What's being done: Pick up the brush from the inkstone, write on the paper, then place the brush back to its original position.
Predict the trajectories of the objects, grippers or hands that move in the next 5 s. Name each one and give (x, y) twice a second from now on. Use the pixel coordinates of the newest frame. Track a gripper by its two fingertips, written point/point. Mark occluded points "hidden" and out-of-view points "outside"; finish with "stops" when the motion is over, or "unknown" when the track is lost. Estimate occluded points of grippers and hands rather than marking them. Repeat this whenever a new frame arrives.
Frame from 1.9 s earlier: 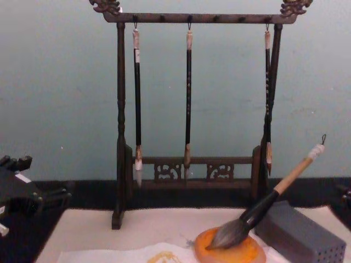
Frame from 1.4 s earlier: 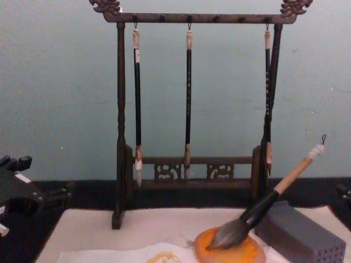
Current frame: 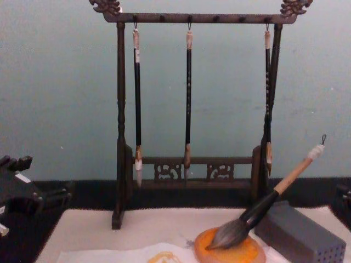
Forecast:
robot's right gripper: (339, 186)/outside (339, 186)/outside (334, 178)/outside (323, 172)/outside (308, 158)/(337, 181) (291, 160)/(318, 183) (277, 156)/(303, 179) (274, 152)/(299, 175) (275, 152)/(300, 175) (279, 157)/(295, 171) (286, 162)/(291, 167)

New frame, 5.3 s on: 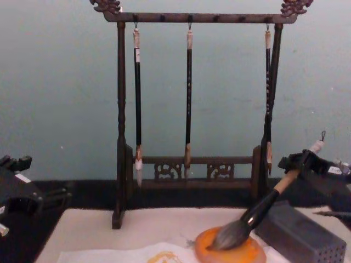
large calligraphy brush with wooden handle: (263, 203) (262, 189) (261, 167) (251, 158) (237, 161) (224, 164) (212, 182) (193, 198) (180, 212) (171, 222) (168, 234)
robot's right gripper: (286, 162)/(291, 167) (283, 148)/(287, 153) (277, 117)/(282, 121) (265, 94)/(271, 96) (240, 95)/(247, 94) (211, 104)/(217, 101) (191, 119)/(198, 114) (172, 129)/(179, 123) (155, 140)/(162, 134) (147, 151)/(154, 145) (141, 167)/(148, 161)

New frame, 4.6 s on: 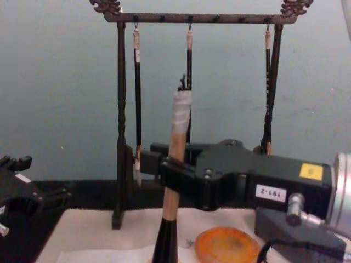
large calligraphy brush with wooden handle: (169, 225) (168, 237) (178, 242) (197, 239) (217, 230) (229, 211) (245, 178) (261, 153) (270, 163) (273, 174) (272, 182)
robot's right gripper: (144, 154)/(152, 148) (140, 170)/(148, 163) (153, 176)/(160, 169) (173, 173)/(179, 166) (196, 167)/(202, 160) (206, 146)/(213, 141) (232, 101)/(239, 98) (265, 94)/(271, 95) (284, 112)/(289, 116) (297, 130)/(302, 135) (293, 138)/(298, 143)

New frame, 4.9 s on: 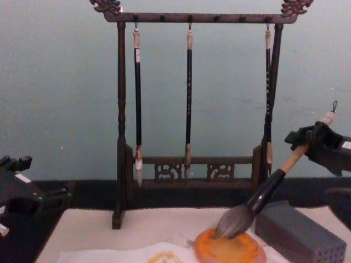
large calligraphy brush with wooden handle: (273, 181) (268, 188) (270, 191) (271, 192) (271, 195) (268, 198) (269, 200) (270, 206) stops
robot's right gripper: (294, 137)/(298, 143) (291, 144)/(296, 149) (293, 147)/(298, 153) (295, 149)/(300, 155) (295, 153)/(300, 159) (292, 156)/(297, 161) (291, 155)/(297, 162) (284, 148)/(302, 169) (281, 144)/(306, 173) (281, 145)/(306, 174) (297, 152)/(324, 181)

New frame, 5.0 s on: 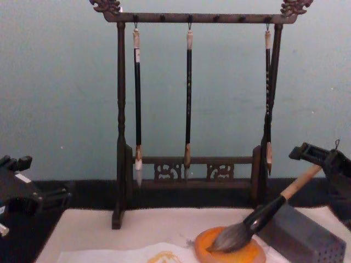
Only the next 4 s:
robot's right gripper: (297, 152)/(324, 181) (308, 148)/(344, 167) (288, 175)/(334, 164) (285, 189)/(330, 174) stops

